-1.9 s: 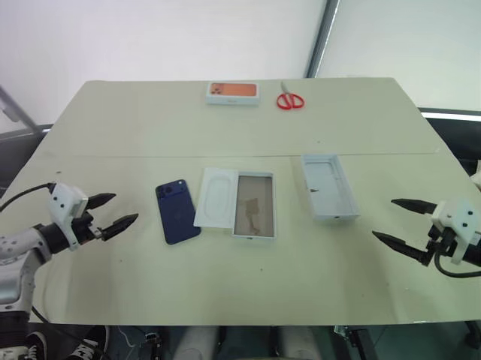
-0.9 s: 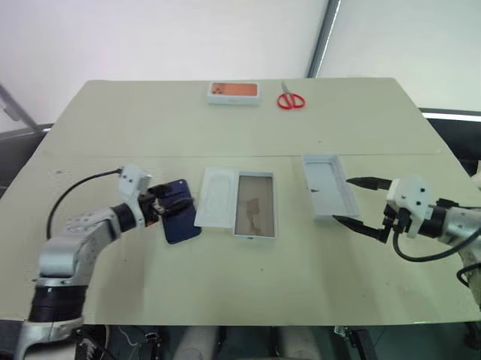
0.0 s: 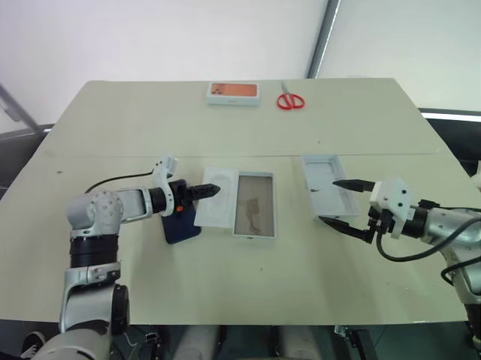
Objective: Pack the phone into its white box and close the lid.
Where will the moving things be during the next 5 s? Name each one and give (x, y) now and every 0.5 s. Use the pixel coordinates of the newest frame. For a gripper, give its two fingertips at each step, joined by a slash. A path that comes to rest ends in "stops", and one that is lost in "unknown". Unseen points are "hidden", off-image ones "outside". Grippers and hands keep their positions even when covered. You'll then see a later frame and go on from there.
white insert tray: (216, 198) (218, 199) (220, 199) (221, 200) (221, 200) (217, 190) (221, 185) (236, 189) (246, 196) (253, 203) (253, 207)
left gripper: (213, 191)/(221, 188) (214, 191)/(220, 189) (210, 194)/(215, 192) (211, 196)/(214, 194) (211, 197)/(213, 196) (206, 187)/(209, 185) (211, 182)/(213, 180) (226, 186)/(228, 185) (234, 192)/(236, 191) (240, 198)/(243, 196) (235, 196)/(242, 194)
right gripper: (332, 183)/(318, 217) (331, 182)/(317, 216) (331, 181)/(316, 215) (329, 177)/(314, 211) (326, 179)/(311, 213) (283, 204)/(274, 237) (254, 227)/(251, 249) (253, 233)/(250, 247) (267, 220)/(264, 246) (288, 214)/(284, 239) (292, 204)/(285, 227)

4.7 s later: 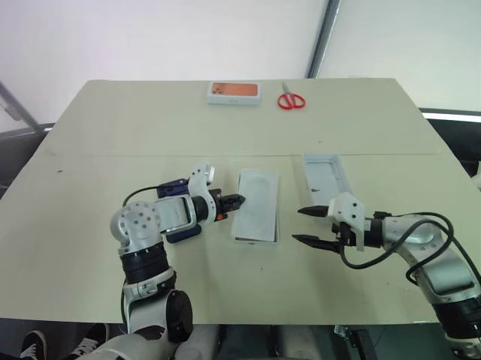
left gripper: (243, 200)/(246, 198) (226, 193)/(235, 193) (204, 185)/(217, 190) (178, 191)/(189, 203) (175, 196)/(186, 214) (179, 191)/(191, 205) (181, 188)/(194, 202) (183, 187)/(197, 202) (179, 186)/(191, 201) (165, 187)/(177, 199) (156, 199)/(166, 202)
right gripper: (297, 211)/(292, 236) (286, 198)/(279, 219) (271, 183)/(263, 199) (245, 202)/(245, 204) (246, 220)/(246, 222) (246, 221)/(246, 223) (248, 217)/(248, 220) (251, 216)/(251, 218) (257, 211)/(257, 214) (263, 190)/(263, 192) (236, 190)/(236, 192)

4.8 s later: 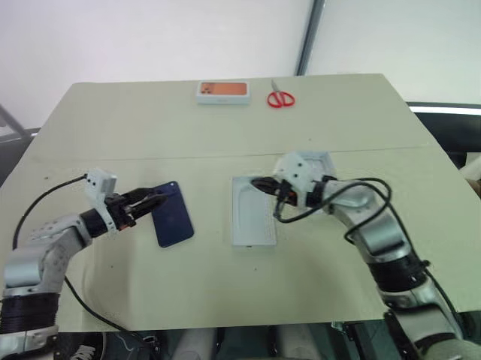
dark blue phone: (174, 213) (174, 213) (175, 212) (177, 211) (177, 209) (177, 208) (177, 207) (176, 205) (166, 191) (168, 181) (176, 180)
left gripper: (156, 190)/(168, 196) (156, 213)/(161, 211) (160, 216)/(165, 211) (164, 212)/(171, 207) (169, 212)/(176, 207) (176, 216)/(181, 211) (183, 219)/(186, 215) (184, 219)/(187, 217) (176, 204)/(178, 201) (179, 193)/(181, 190) (187, 193)/(189, 191)
right gripper: (251, 181)/(251, 183) (213, 203)/(213, 206) (201, 210)/(201, 213) (195, 213)/(195, 216) (192, 214)/(192, 217) (192, 213)/(192, 216) (192, 212)/(192, 215) (195, 210)/(195, 215) (202, 195)/(196, 218) (235, 211)/(231, 243) (254, 231)/(254, 256)

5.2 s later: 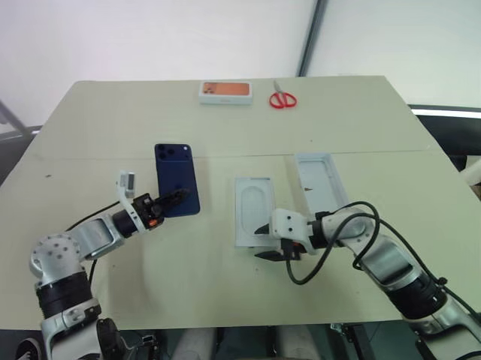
white insert tray: (256, 211) (256, 211) (253, 211) (231, 216) (233, 216) (234, 216) (234, 216) (234, 215) (237, 215) hidden hidden
white box base: (256, 212) (256, 213) (253, 213) (231, 218) (233, 218) (234, 218) stops
dark blue phone: (177, 180) (180, 182) (183, 182) (186, 178) (195, 187) (220, 204) (229, 208) (226, 206) (239, 212) (236, 216) (236, 216)
left gripper: (188, 193)/(190, 191) (191, 196)/(193, 193) (192, 196)/(195, 193) (196, 192)/(198, 190) (204, 201)/(207, 199) (229, 218)/(232, 216) (236, 220)/(239, 217) (231, 213)/(237, 209) (228, 217)/(234, 214) (214, 211)/(219, 209) (209, 211)/(212, 212)
right gripper: (254, 232)/(254, 255) (253, 236)/(252, 248) (249, 236)/(247, 248) (225, 239)/(224, 256) (258, 207)/(254, 241) (289, 197)/(282, 234) (290, 197)/(284, 232) (286, 195)/(279, 229) (282, 193)/(274, 228) (279, 192)/(271, 227) (270, 208)/(268, 219)

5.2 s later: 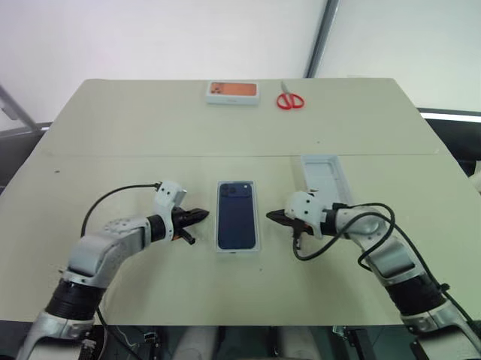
white box base: (237, 217) (237, 217) (239, 217) (248, 218) (269, 220) (281, 220) (282, 221) (282, 221) (282, 221) (280, 221) (277, 220)
dark blue phone: (236, 216) (237, 216) (238, 216) (247, 217) (269, 219) (280, 219) (282, 219) (282, 220) (282, 220) (280, 219) (276, 218)
left gripper: (207, 211)/(210, 213) (202, 209)/(203, 210) (207, 211)/(208, 214) (225, 212)/(226, 214) (246, 216)/(247, 218) (258, 212)/(259, 215) (259, 213)/(260, 215) (258, 212)/(259, 214) (246, 206)/(248, 208) (233, 197)/(239, 208) (223, 189)/(234, 212)
right gripper: (266, 214)/(266, 216) (263, 216)/(263, 218) (260, 220)/(260, 222) (268, 219)/(268, 221) (288, 215)/(288, 218) (300, 216)/(300, 218) (302, 217)/(302, 220) (302, 219)/(302, 221) (309, 196)/(304, 206) (314, 190)/(304, 201) (317, 199)/(303, 204)

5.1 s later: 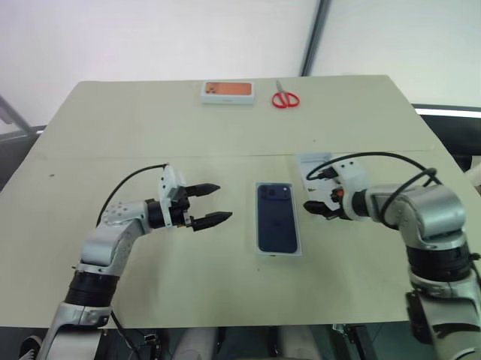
white box lid with blue phone picture: (325, 186) (325, 185) (324, 183) (295, 158) (258, 157) (231, 193) (234, 210) (253, 216) (263, 218) stops
left gripper: (221, 187)/(233, 213) (222, 187)/(236, 212) (221, 185)/(236, 210) (213, 176)/(229, 198) (205, 170)/(223, 189) (207, 178)/(217, 189) (222, 199)/(224, 201) (241, 207)/(243, 209) (244, 211)/(245, 213) (236, 217)/(237, 220) (231, 221)/(232, 223)
right gripper: (317, 200)/(303, 205) (312, 196)/(305, 200) (313, 195)/(310, 198) (288, 173)/(285, 172) (255, 173)/(252, 170) (229, 207)/(226, 203) (232, 220)/(229, 217) (261, 220)/(256, 215) (280, 214)/(275, 210) (285, 208)/(282, 209) (288, 205)/(286, 208)

